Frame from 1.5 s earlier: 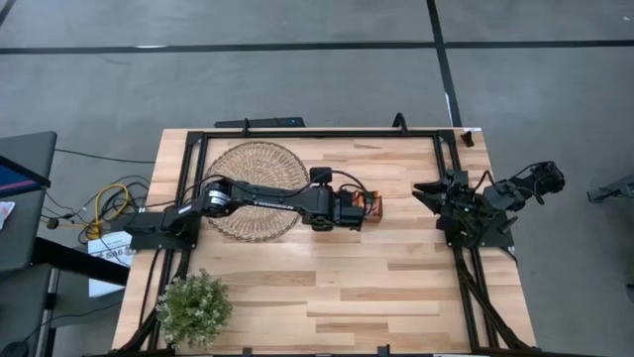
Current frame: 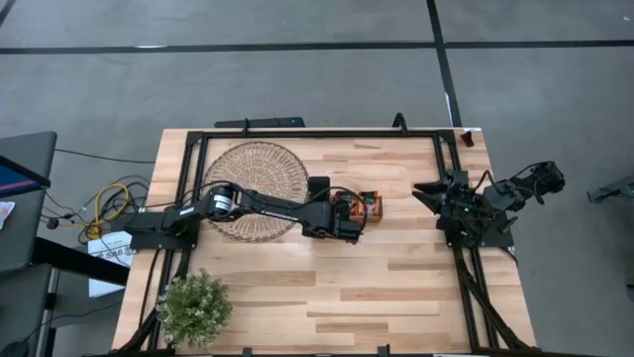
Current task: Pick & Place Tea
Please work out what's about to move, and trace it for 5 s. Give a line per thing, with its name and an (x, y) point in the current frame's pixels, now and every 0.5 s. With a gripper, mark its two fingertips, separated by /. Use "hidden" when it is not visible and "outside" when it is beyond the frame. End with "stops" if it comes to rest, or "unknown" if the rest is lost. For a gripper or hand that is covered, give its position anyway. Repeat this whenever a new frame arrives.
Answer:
robot's left gripper: (320, 192)/(320, 192) (319, 198)/(319, 198) (319, 200)/(319, 201) (318, 196)/(318, 204) (320, 176)/(322, 186) (316, 170)/(319, 179) (319, 181)/(323, 191) (292, 169)/(296, 180) (272, 195)/(275, 203) (258, 199)/(260, 207) (251, 199)/(251, 206)
robot's right gripper: (412, 193)/(414, 186) (412, 192)/(414, 186) (412, 192)/(414, 186) (412, 192)/(414, 186) (412, 192)/(414, 186) (412, 192)/(414, 186) (412, 192)/(414, 186) (412, 196)/(413, 189) (414, 219)/(412, 211) (421, 221)/(417, 213) (424, 224)/(420, 216)

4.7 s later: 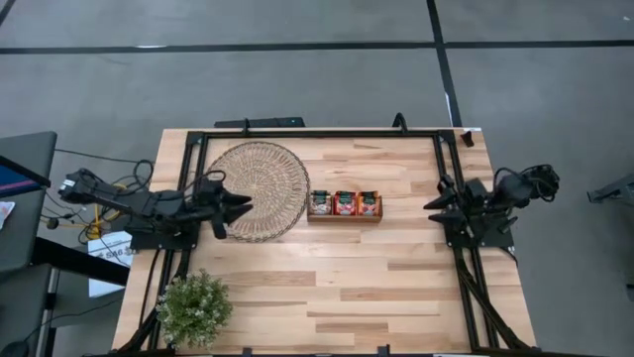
robot's right gripper: (429, 217)/(424, 208) (420, 228)/(415, 220) (414, 237)/(410, 228) (407, 241)/(403, 233) stops

